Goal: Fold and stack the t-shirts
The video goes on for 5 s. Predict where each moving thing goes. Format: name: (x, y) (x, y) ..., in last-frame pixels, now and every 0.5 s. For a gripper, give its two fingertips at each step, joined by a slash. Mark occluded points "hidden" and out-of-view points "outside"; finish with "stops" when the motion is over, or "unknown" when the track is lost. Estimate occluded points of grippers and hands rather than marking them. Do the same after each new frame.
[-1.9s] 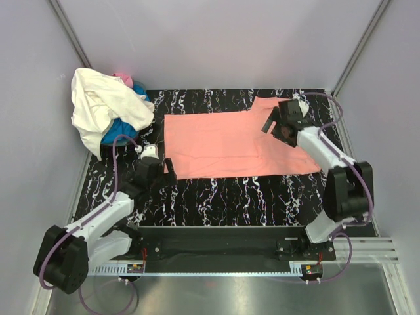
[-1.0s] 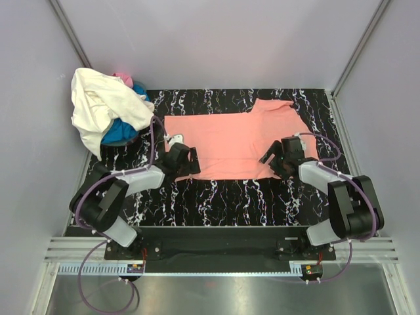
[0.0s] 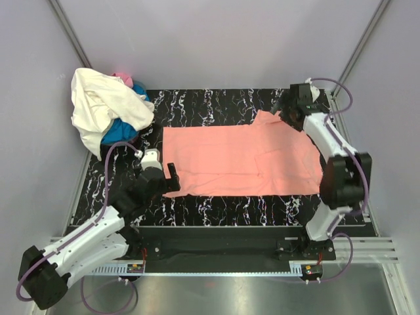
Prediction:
robot's left gripper: (155, 179)/(177, 177) (156, 179)/(178, 178) (157, 178)/(179, 178) (157, 178)/(179, 178) (156, 176)/(179, 175) (151, 139)/(171, 133) (160, 125)/(177, 120) (159, 131)/(174, 126) (165, 130)/(170, 128) (168, 131)/(168, 131) (165, 127)/(165, 127)
robot's right gripper: (275, 113)/(292, 125) (294, 102)/(307, 113) (283, 108)/(294, 119) (286, 111)/(289, 113) (283, 112)/(283, 112) (275, 99)/(275, 99) (271, 103)/(271, 103) (271, 104)/(271, 104) (272, 104)/(272, 104) (275, 104)/(275, 104) (278, 112)/(278, 112)

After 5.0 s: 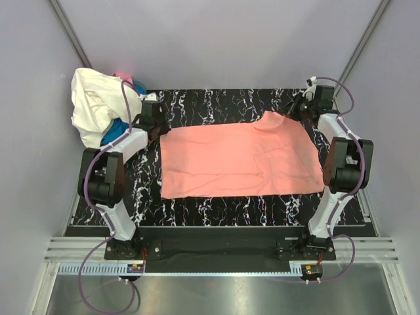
salmon pink t-shirt: (243, 158) (244, 164) (245, 165) (245, 167) (246, 169) stops
robot's left gripper: (165, 128)/(165, 128) (162, 138)/(163, 138) (163, 141)/(163, 141) (167, 140)/(167, 140) (163, 145)/(168, 145) (150, 155)/(165, 150) (171, 149)/(185, 147) (174, 149)/(187, 148) (174, 150)/(187, 149) (174, 150)/(186, 149) (178, 150)/(191, 150)
robot's right gripper: (278, 112)/(278, 112) (288, 123)/(288, 123) (298, 128)/(298, 128) (307, 128)/(307, 128) (310, 141)/(310, 141) (313, 149)/(323, 163) (279, 134)/(290, 143) (268, 139)/(279, 145) (271, 146)/(274, 147) (275, 148)/(275, 148) (276, 161)/(276, 161)

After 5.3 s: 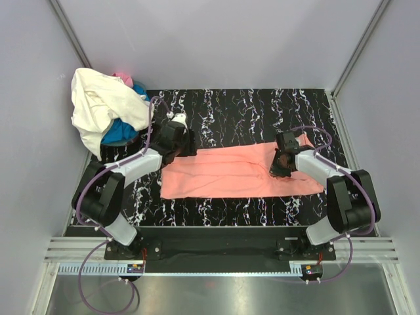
salmon pink t-shirt: (245, 171) (245, 173) (245, 174) (245, 174) (245, 175) (245, 176) (245, 178) (244, 179) (244, 177) (237, 167) (225, 158)
robot's left gripper: (183, 149)/(196, 148) (189, 147)/(202, 147) (177, 145)/(191, 145) (157, 148)/(172, 147) (156, 148)/(171, 146) (156, 148)/(171, 146) (156, 148)/(171, 146) (157, 150)/(172, 148) (185, 150)/(199, 151) (182, 167)/(195, 167) (198, 193)/(212, 195)
robot's right gripper: (273, 175)/(273, 175) (271, 174)/(283, 179) (250, 147)/(256, 149) (234, 149)/(236, 149) (235, 157)/(237, 158) (236, 162)/(240, 162) (237, 170)/(242, 170) (246, 192)/(252, 192) (261, 178)/(277, 184) (252, 150)/(265, 156) (232, 127)/(245, 130)

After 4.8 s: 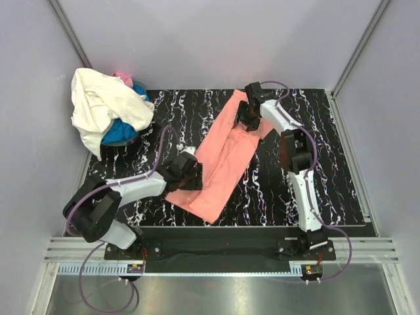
salmon pink t-shirt: (224, 157) (227, 159) (227, 159) (229, 161) (231, 163) stops
robot's left gripper: (188, 184)/(202, 185) (195, 192)/(212, 195) (187, 188)/(204, 190) (197, 195)/(213, 197) (211, 207)/(226, 210) (196, 217)/(213, 221) (201, 229)/(217, 233) (205, 231)/(218, 233) (201, 227)/(219, 231) stops
robot's right gripper: (235, 127)/(246, 131) (231, 129)/(247, 131) (245, 112)/(262, 115) (239, 123)/(251, 125) (228, 117)/(240, 121) (229, 114)/(247, 119) (257, 174)/(275, 180) (258, 206)/(270, 214) (259, 218)/(274, 225) (258, 220)/(267, 224) (260, 221)/(262, 222)

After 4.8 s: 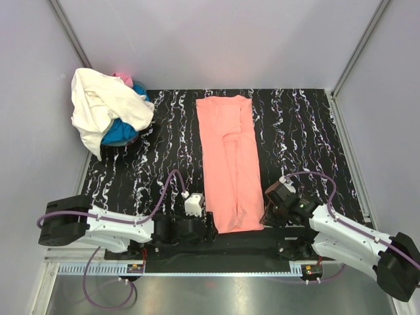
salmon pink t-shirt: (232, 165) (231, 165) (231, 164) (229, 161) (227, 149) (227, 141) (227, 138) stops
robot's left gripper: (200, 227)/(217, 230) (204, 227)/(215, 229) (209, 226)/(209, 226) (202, 221)/(202, 221) (203, 195)/(204, 195) (201, 162)/(201, 162) (202, 147)/(203, 147) (195, 137)/(210, 134) (184, 148)/(202, 144) (192, 173)/(207, 170) (195, 171)/(209, 168)
robot's right gripper: (261, 222)/(262, 222) (259, 220)/(260, 221) (259, 220)/(259, 220) (259, 219)/(259, 219) (252, 191)/(252, 191) (256, 150)/(256, 150) (255, 144)/(255, 144) (246, 128)/(260, 132) (253, 146)/(269, 152) (248, 170)/(256, 174) (250, 172)/(254, 174)

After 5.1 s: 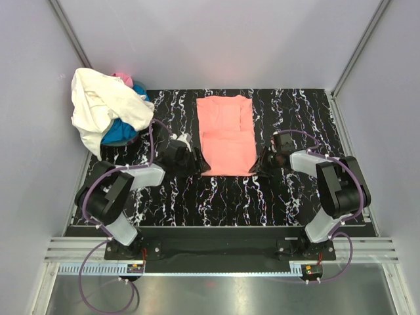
salmon pink t-shirt: (227, 136) (227, 138) (226, 145) (227, 154) (226, 148) (225, 140) (225, 135) (225, 135) (227, 134) (256, 125) (291, 114)
robot's left gripper: (197, 171)/(210, 168) (205, 172)/(208, 171) (205, 185)/(206, 185) (203, 179)/(203, 179) (197, 151)/(197, 151) (193, 114)/(205, 109) (185, 130)/(203, 124) (174, 155)/(194, 153) (155, 166)/(177, 165) (150, 172)/(172, 172) (155, 174)/(177, 175)
robot's right gripper: (250, 171)/(254, 174) (252, 174)/(253, 174) (255, 184)/(255, 184) (260, 173)/(260, 173) (255, 149)/(255, 149) (242, 107)/(256, 114) (253, 125)/(269, 134) (251, 133)/(262, 140) (252, 136)/(252, 136) (281, 123)/(281, 123) (316, 113)/(316, 113)

